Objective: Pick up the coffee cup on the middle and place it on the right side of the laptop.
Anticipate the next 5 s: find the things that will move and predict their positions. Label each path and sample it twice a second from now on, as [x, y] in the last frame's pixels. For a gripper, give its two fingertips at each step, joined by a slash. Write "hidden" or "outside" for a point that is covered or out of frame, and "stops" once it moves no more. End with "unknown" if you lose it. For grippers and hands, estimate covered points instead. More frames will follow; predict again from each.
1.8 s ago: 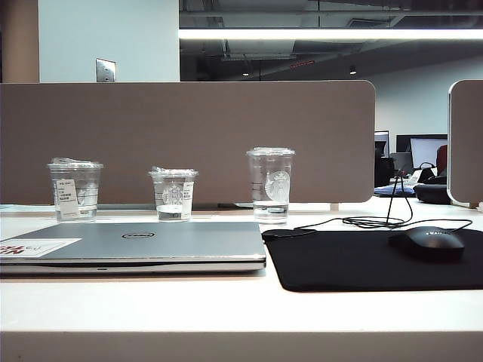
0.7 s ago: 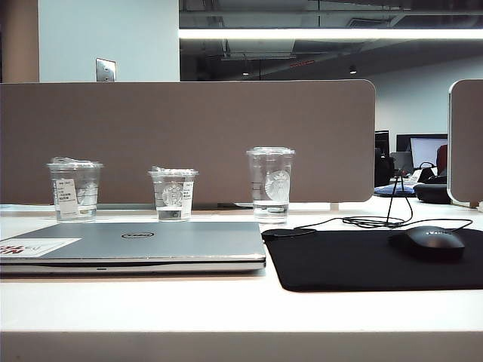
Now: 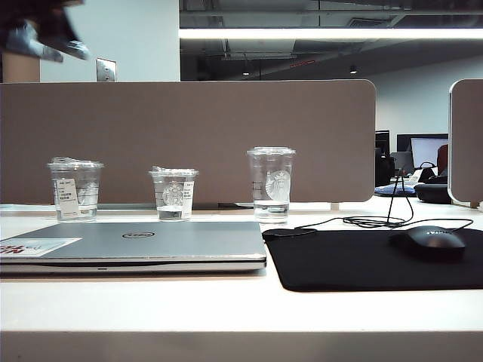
short clear plastic coffee cup with lid: [173, 194] [173, 194] [173, 194] [175, 194] [178, 194] [178, 194] [179, 194] [182, 188] [183, 143] [232, 82] [287, 77]
robot's left gripper: [63, 60]/[83, 58] [102, 137]/[148, 133] [129, 183]/[171, 178] [157, 190]/[196, 187] [158, 202]/[197, 199] [162, 200]/[200, 197] [166, 198]/[201, 195] [177, 197]/[202, 194] [177, 153]/[202, 149] [220, 65]/[244, 50] [290, 79]/[316, 64]
robot's right gripper: [428, 7]/[428, 7] [386, 17]/[386, 17] [377, 42]/[377, 42] [377, 63]/[377, 63] [377, 64]/[377, 64] [378, 75]/[378, 75] [379, 79]/[379, 79] [380, 79]/[380, 79] [379, 78]/[379, 78] [382, 59]/[382, 59] [402, 21]/[402, 21]

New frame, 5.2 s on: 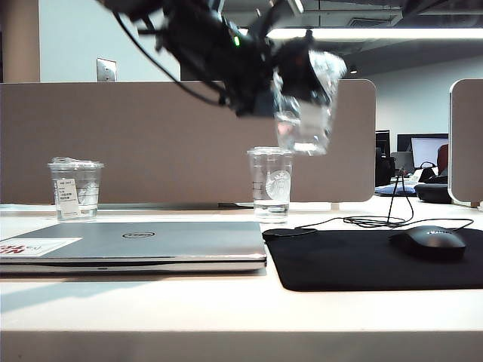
short clear plastic coffee cup with lid: [308, 101] [339, 166] [346, 203] [347, 206] stops
robot's left gripper: [300, 115]/[329, 103] [331, 179]/[363, 169] [325, 211]/[381, 202] [325, 220]/[379, 208] [304, 204]/[362, 187] [280, 150]/[292, 145] outside outside outside outside outside/[0, 125]
robot's right gripper: [406, 20]/[406, 20] [408, 29]/[408, 29] [409, 29]/[409, 29] [409, 29]/[409, 29] [410, 26]/[410, 26] outside [454, 1]/[454, 1] outside outside outside outside

